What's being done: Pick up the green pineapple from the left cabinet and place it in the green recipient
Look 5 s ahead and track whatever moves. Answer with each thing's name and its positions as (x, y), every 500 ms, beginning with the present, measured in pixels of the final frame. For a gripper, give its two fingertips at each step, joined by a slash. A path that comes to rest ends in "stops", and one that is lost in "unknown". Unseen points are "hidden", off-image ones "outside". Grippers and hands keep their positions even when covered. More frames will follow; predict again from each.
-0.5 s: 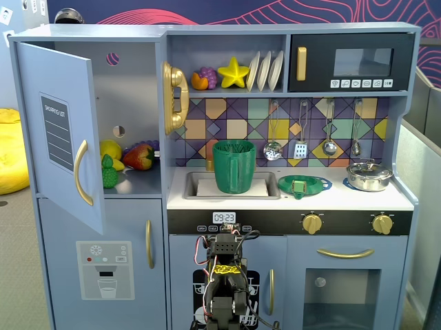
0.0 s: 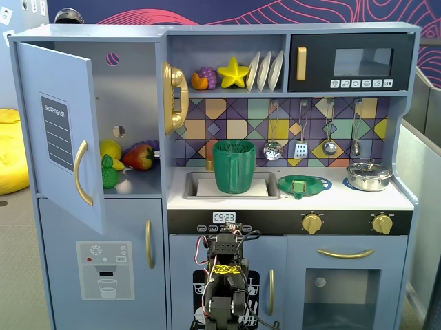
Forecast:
green pineapple: (108, 173) (108, 173) (108, 173) (108, 173) (108, 173) (109, 173) (110, 174) (111, 174) (132, 168) (166, 159) (199, 149)
gripper: (236, 291)/(235, 291) (181, 196)/(181, 196) (145, 173)/(139, 176) (131, 165)/(111, 171) (122, 162)/(102, 169) (115, 163)/(96, 169) (120, 160)/(102, 166) (118, 160)/(101, 165) (117, 159)/(110, 161) (135, 145)/(128, 149) (204, 138)/(197, 140)

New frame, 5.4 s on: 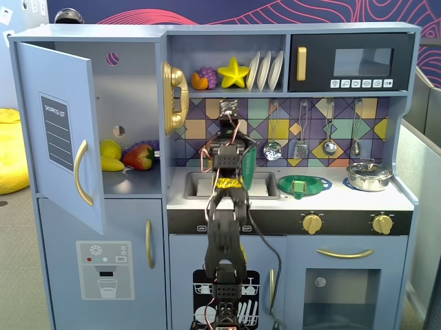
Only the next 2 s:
gripper: (238, 124)/(232, 125) (241, 120)/(227, 121) (239, 118)/(224, 120) (240, 186)/(227, 187) (234, 267)/(226, 266)

